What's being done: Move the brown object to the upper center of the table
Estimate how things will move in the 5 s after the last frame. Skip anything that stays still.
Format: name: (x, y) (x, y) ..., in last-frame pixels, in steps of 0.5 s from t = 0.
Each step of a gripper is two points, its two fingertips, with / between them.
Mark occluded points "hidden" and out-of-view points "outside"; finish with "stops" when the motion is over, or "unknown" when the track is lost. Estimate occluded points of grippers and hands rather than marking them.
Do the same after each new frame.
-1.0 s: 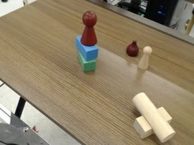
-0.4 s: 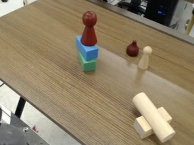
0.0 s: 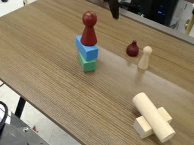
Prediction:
dark brown onion-shaped wooden piece: (132, 49) (132, 49) (132, 49) (132, 49) (132, 49) (132, 49) (132, 49) (129, 46) (128, 32) (118, 44) (106, 87)
black robot gripper: (116, 19)/(147, 18) (121, 34)/(148, 33) (128, 37)/(153, 38) (131, 39)/(155, 42) (127, 42)/(149, 45) (123, 46)/(144, 48) (122, 52)/(139, 54) (121, 49)/(136, 50) (119, 37)/(137, 36) (107, 49)/(128, 49) (95, 90)/(115, 92)

